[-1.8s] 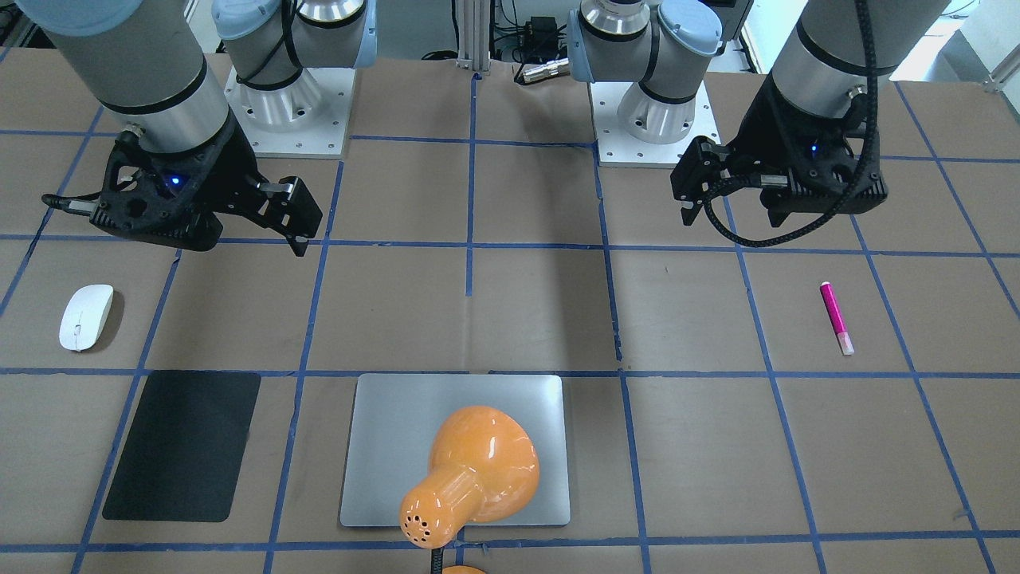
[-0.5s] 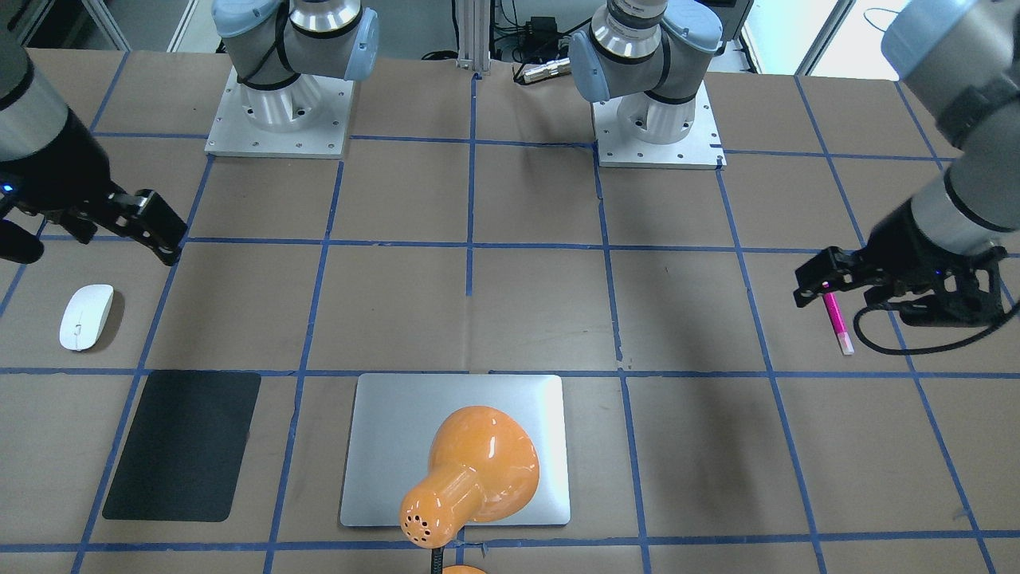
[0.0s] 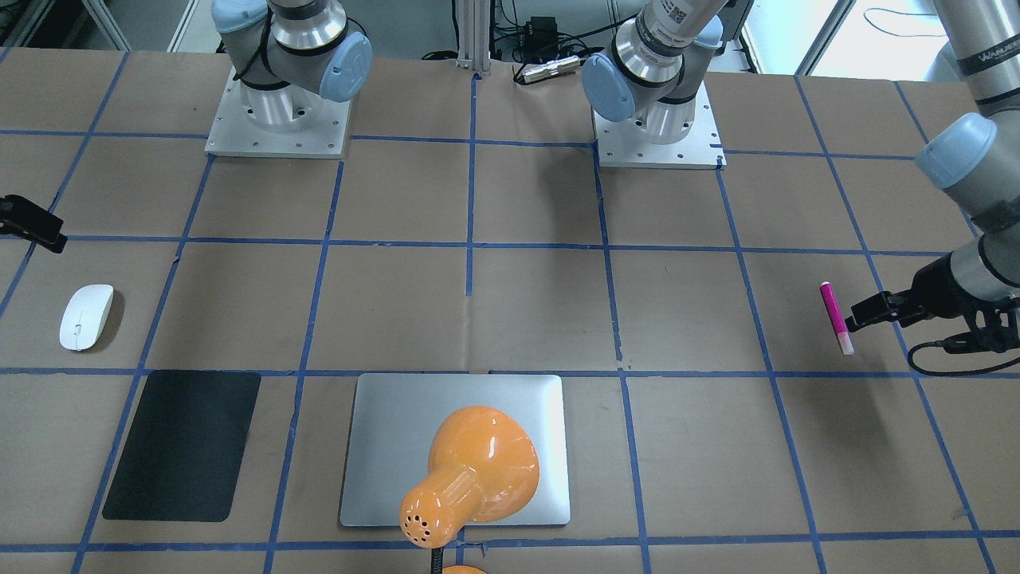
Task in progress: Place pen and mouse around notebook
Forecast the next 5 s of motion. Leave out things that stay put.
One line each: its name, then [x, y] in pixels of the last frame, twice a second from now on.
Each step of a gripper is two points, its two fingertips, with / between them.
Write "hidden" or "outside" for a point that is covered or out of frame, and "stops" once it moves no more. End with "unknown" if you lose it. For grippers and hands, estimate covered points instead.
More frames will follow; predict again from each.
pink pen: [837, 317] [837, 317] [831, 313] [826, 308] [807, 302] [723, 286] [625, 277] [557, 295] [511, 299] [486, 298] [468, 301]
white computer mouse: [86, 316] [86, 316] [86, 316] [86, 316] [85, 316] [79, 317] [54, 339] [136, 406] [179, 437] [186, 442] [186, 442]
robot's left gripper: [897, 322]/[849, 326] [878, 329]/[829, 331] [855, 327]/[829, 328] [844, 323]/[835, 323] [813, 310]/[804, 311] [740, 293]/[731, 296] [634, 285]/[626, 291] [556, 297]/[551, 305] [522, 300]/[520, 310] [487, 293]/[486, 302] [476, 296]/[476, 306]
robot's right gripper: [61, 247]/outside [67, 277]/[2, 270] [102, 312]/[43, 312] [113, 319]/[57, 320] [122, 321]/[67, 321] [109, 315]/[71, 314] [88, 336]/[47, 336] [165, 410]/[123, 409] [211, 436]/[171, 434] [212, 436]/[150, 431] [198, 396]/[124, 390]

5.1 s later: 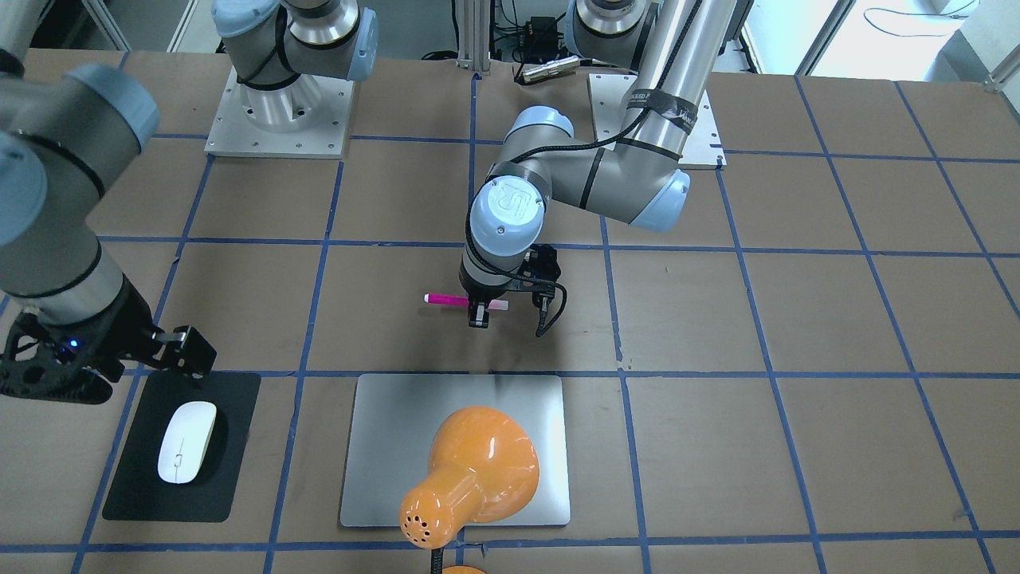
robot's left gripper: [476, 299]/[475, 308] [476, 293]/[471, 326] [514, 269]/[496, 319] [638, 233]/[604, 281] [752, 213]/[698, 245] [759, 215]/[696, 230] [711, 220]/[641, 224] [701, 227]/[628, 225] [703, 227]/[629, 225] [711, 227]/[636, 226] [716, 230]/[640, 228]
robot's right gripper: [199, 383]/[123, 376] [235, 274]/[150, 262] [269, 236]/[184, 220] [276, 223]/[193, 205] [272, 216]/[191, 196] [272, 222]/[190, 202] [274, 232]/[192, 213] [297, 229]/[219, 214] [286, 234]/[206, 217] [284, 240]/[204, 223] [285, 242]/[205, 225]

